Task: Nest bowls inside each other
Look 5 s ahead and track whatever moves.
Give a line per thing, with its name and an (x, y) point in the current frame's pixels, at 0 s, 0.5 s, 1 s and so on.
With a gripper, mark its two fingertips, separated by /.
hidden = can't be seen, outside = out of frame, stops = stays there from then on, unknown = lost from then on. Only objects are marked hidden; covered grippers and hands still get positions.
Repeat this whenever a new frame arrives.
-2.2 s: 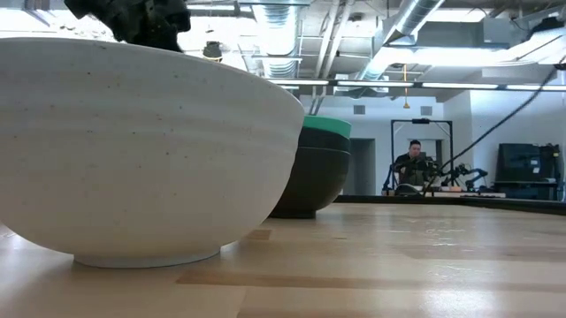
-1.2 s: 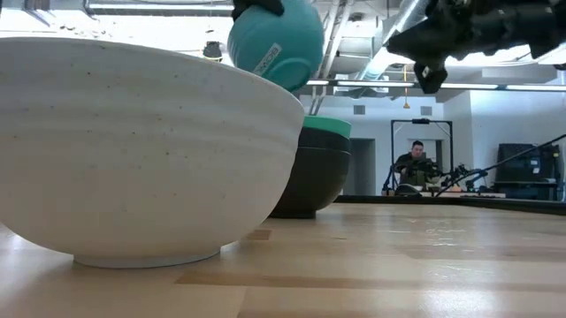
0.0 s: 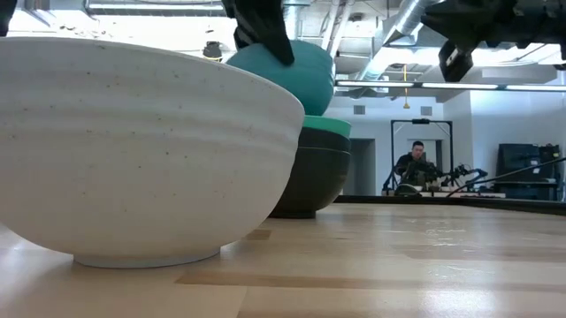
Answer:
teal blue bowl: (279, 83) (293, 115) (292, 122) stops
robot's left gripper: (290, 66)/(290, 66) (307, 100)/(307, 100) (308, 107)/(310, 102) (319, 111)/(323, 105) (314, 42)/(316, 31) (293, 14)/outside outside (181, 27)/(191, 18) (154, 115)/(160, 109) (188, 107)/(194, 102) (194, 140)/(199, 134)
robot's right gripper: (425, 12)/(421, 20) (425, 12)/(421, 20) (425, 12)/(421, 20) (425, 11)/(421, 19) (431, 6)/(426, 15) outside outside outside outside outside outside

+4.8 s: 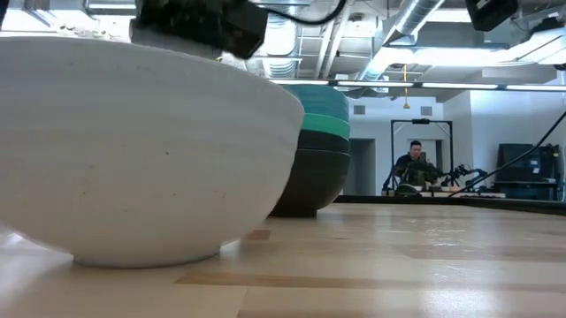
white speckled bowl: (132, 148) (132, 147) (132, 146) (166, 123) (250, 69) (274, 61) (282, 65) (291, 68) (290, 107) (291, 121) (294, 120)
robot's left gripper: (195, 138)/(201, 133) (193, 135)/(197, 128) (195, 156)/(200, 149) (200, 165)/(202, 162) (230, 146)/(230, 146) (261, 35)/(261, 35) (266, 53)/(266, 53) (265, 72)/(265, 72) (263, 110)/(263, 110) (271, 119)/(273, 118) (280, 101)/(287, 97)
robot's right gripper: outside outside outside outside outside outside (456, 20)/(453, 23) (439, 34)/(437, 37) (435, 37)/(434, 40) stops

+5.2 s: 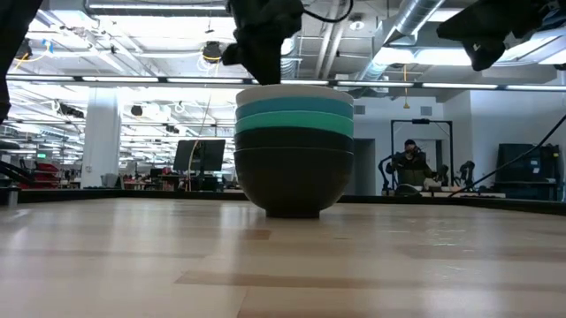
robot's left gripper: (272, 89)/(279, 85) (244, 45)/(251, 41) (174, 18)/(184, 13) (80, 36)/(89, 26) outside outside outside outside outside outside outside
robot's right gripper: (438, 32)/(436, 35) (438, 19)/(436, 23) outside outside outside outside outside outside outside outside outside

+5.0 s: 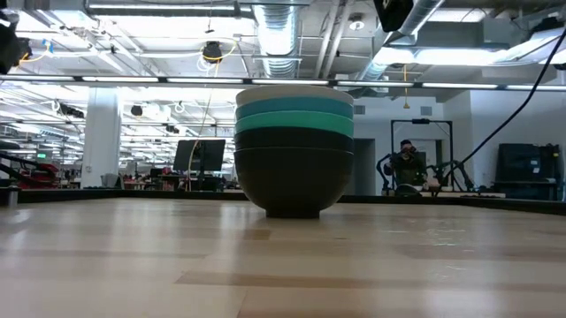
teal blue bowl: (294, 133) (294, 133) (294, 133) (294, 133) (294, 133) (294, 133) (294, 133) (294, 133) (295, 133) (298, 131) (311, 124)
white speckled bowl: (294, 119) (294, 119) (294, 119) (294, 119) (294, 119) (294, 119) (294, 119) (294, 119) (295, 119) (299, 115) (311, 108)
dark green bowl: hidden hidden hidden hidden (55, 7) (154, 13) (252, 31) (276, 56) (297, 80) (299, 96) (309, 96)
mint green bowl: (294, 146) (294, 146) (294, 146) (294, 146) (294, 146) (294, 146) (294, 146) (294, 146) (295, 146) (298, 145) (312, 142)
black bowl: (294, 162) (294, 162) (294, 162) (294, 162) (294, 162) (294, 162) (294, 162) (294, 162) (295, 162) (297, 161) (312, 160)
dark charcoal bowl: (294, 182) (294, 182) (294, 182) (294, 182) (294, 182) (294, 182) (294, 182) (294, 182) (294, 182) (297, 182) (312, 182)
robot's left gripper: outside outside outside outside outside (147, 44)/(147, 44) (265, 36)/(265, 36) (266, 76)/(266, 76) (268, 87)/(268, 87) (271, 107)/(271, 107) (283, 115)/(284, 114)
robot's right gripper: outside outside outside outside outside outside (447, 19)/(444, 23) (461, 24)/(458, 28) stops

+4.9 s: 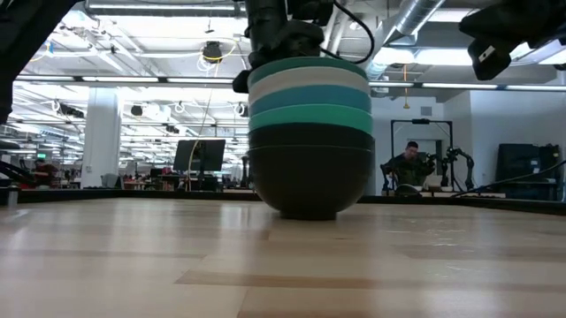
teal blue bowl: (310, 125) (318, 124) (325, 123) stops
white speckled bowl: (310, 108) (318, 107) (325, 106) stops
dark green bowl: (308, 95) (316, 97) (322, 99) stops
mint green bowl: (310, 142) (319, 142) (325, 141) stops
black bowl: (310, 160) (319, 160) (325, 160) stops
dark charcoal bowl: (310, 182) (319, 182) (325, 182) stops
robot's left gripper: (278, 115)/(278, 115) (286, 110)/(293, 105) (311, 43)/(318, 36) outside outside outside outside outside outside (95, 13)/outside (120, 47)/(108, 37)
robot's right gripper: (463, 24)/(460, 28) (464, 32)/(461, 36) (465, 32)/(461, 36) outside outside outside outside outside outside outside (478, 42)/(474, 46)

